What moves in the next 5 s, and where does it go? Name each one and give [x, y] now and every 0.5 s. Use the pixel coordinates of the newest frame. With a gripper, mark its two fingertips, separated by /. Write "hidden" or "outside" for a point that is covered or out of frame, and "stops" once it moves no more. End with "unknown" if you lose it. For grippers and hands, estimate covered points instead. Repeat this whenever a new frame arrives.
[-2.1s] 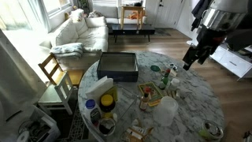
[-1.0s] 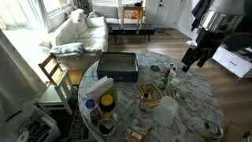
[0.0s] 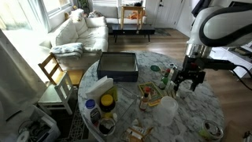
gripper: [191, 90]/[176, 91] [190, 97]/[174, 93] [184, 105]/[167, 98] [180, 108]/[164, 100] [176, 107]/[160, 98] [176, 105]/[161, 96] [180, 106]/[163, 98] [180, 107]/[163, 98] [179, 105]/[163, 96] [178, 106]/[163, 97] [177, 108]/[162, 98]

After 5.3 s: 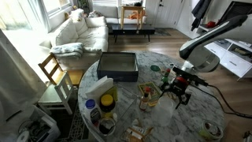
translucent plastic container: [164, 111] [163, 113] [160, 116] [158, 116] [158, 116] [157, 118] [159, 120] [158, 120] [157, 119] stops
gripper: [176, 109]/[161, 100] [177, 112]/[162, 101] [173, 112]/[161, 104] [170, 108]/[162, 102] [173, 108]/[159, 98] [170, 111]/[155, 101] [175, 115]/[157, 107] [171, 115]/[154, 106] [170, 115]/[153, 107] [172, 113]/[154, 106] [170, 114]/[151, 108]

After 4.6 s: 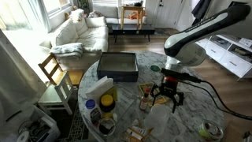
translucent plastic container: [157, 119] [156, 120] [156, 120] [156, 120] [158, 118] [166, 111] [174, 106] [175, 108] [173, 111] [167, 113] [163, 114]
gripper: [173, 113]/[154, 107] [169, 114]/[151, 108] [168, 115]/[151, 110] [168, 115]/[151, 110] [167, 114]/[151, 109] [175, 105]/[159, 102] [183, 100]/[166, 97] [183, 108]/[166, 106] [182, 114]/[164, 111] [175, 118]/[157, 113] [171, 121]/[153, 114]

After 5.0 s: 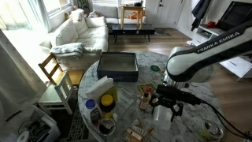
translucent plastic container: [163, 114] [164, 113] [164, 113] [164, 113] [164, 112] [162, 111] [162, 111] [163, 112] [163, 112] [158, 105] [161, 106]
gripper: [171, 121]/[153, 114] [179, 112]/[161, 105] [192, 102]/[174, 93] [190, 106]/[174, 97] [183, 109]/[170, 99] [176, 110]/[171, 106] [171, 107]/[171, 107] [174, 109]/[173, 108] [175, 104]/[174, 104] [169, 100]/[169, 100] [174, 103]/[172, 102]

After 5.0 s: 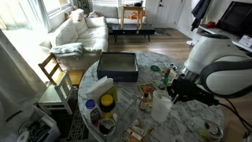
gripper: [174, 103]/[172, 102] [183, 102]/[171, 95] [203, 107]/[183, 96] [206, 112]/[186, 100] [205, 120]/[184, 107] [206, 136]/[183, 124] [198, 140]/[178, 129] [196, 140]/[176, 129] [196, 140]/[177, 130] outside/[178, 133] outside/[175, 130]

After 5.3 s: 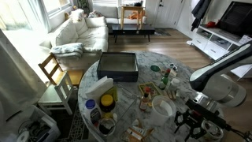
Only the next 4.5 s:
clear plastic scoop: [180, 138] [179, 138] [179, 137] [184, 128] [181, 111] [177, 103] [174, 100] [172, 99] [169, 97] [162, 93]
gripper: [185, 140]/[176, 134] [182, 140]/[177, 137] [182, 140]/[178, 136] [188, 129]/[184, 126] [184, 109]/[179, 106] [181, 100]/[176, 98] [175, 96]/[171, 95] [174, 96]/[170, 95] [170, 93]/[167, 92] [162, 87]/[160, 88]

